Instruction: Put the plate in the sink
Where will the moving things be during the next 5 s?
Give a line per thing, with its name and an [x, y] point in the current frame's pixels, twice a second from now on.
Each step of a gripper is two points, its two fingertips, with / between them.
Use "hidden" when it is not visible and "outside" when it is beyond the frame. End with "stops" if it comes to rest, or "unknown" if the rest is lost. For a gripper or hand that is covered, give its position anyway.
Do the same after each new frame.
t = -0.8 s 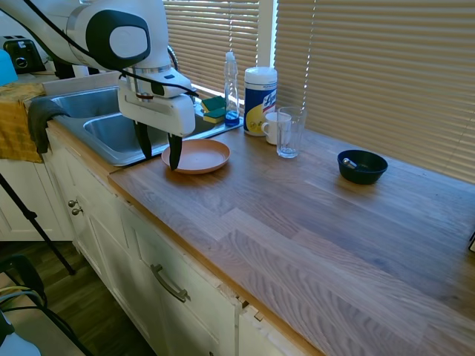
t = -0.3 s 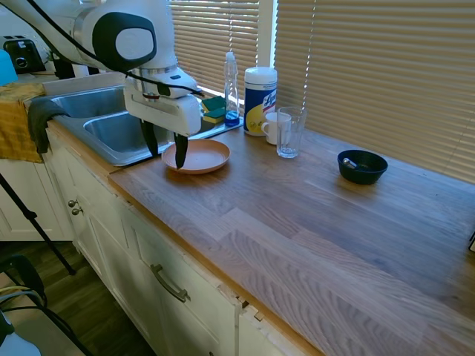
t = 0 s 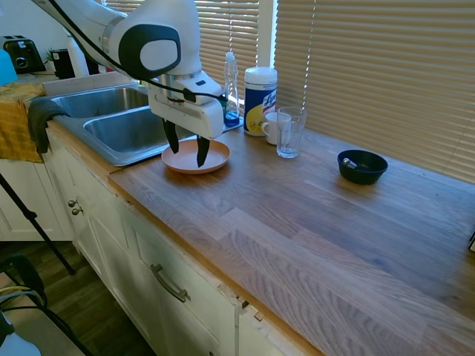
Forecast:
orange plate: [196, 156] [196, 156] [196, 156] [195, 156] [191, 155] [185, 153] [182, 152] [179, 147] [159, 134] [138, 120] [131, 127]
gripper: [197, 163]/[174, 150] [226, 162]/[203, 149] [231, 165]/[207, 153] [224, 168]/[200, 155] [221, 167]/[203, 158] [216, 166]/[207, 161] [211, 162]/[210, 161] [207, 151]/[207, 151] [176, 119]/[176, 119] [159, 107]/[159, 107] [153, 122]/[153, 122]

